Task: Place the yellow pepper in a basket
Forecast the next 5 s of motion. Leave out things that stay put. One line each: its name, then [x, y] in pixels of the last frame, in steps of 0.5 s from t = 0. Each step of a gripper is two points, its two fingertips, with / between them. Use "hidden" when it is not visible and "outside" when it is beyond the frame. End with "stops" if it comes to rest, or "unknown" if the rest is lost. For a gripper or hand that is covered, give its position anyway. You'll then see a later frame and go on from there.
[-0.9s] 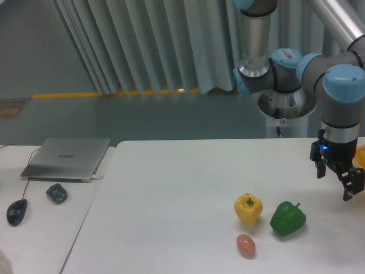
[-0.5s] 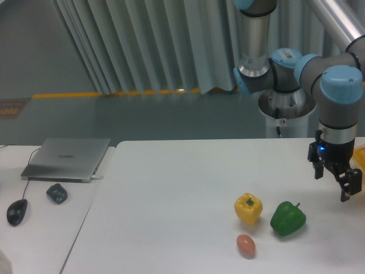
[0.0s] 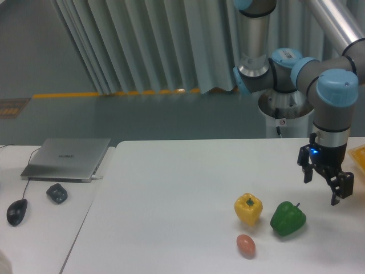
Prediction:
yellow bell pepper: [249, 209] [249, 209] [249, 209] [249, 209] [249, 209] [249, 209] [248, 209] [254, 206] [276, 198] [305, 182] [324, 165]
gripper: [332, 203]/[306, 183] [315, 210]/[286, 194] [291, 213]/[261, 198] [263, 213]/[236, 199] [262, 217]/[237, 201] [260, 217]/[236, 202] [259, 217]/[238, 204] [256, 214]/[244, 206] [282, 202]/[270, 193] [313, 192]/[303, 182] [322, 170]/[315, 157]

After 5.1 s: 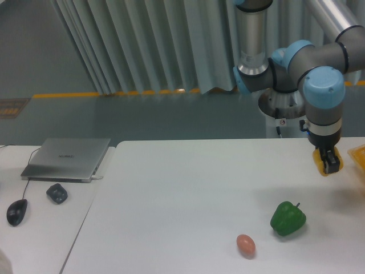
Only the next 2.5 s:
yellow bell pepper: [327, 161] [357, 151] hidden hidden hidden hidden
gripper: [324, 168]/[318, 155] [355, 158]/[353, 143] outside outside outside [356, 179]/[340, 155]

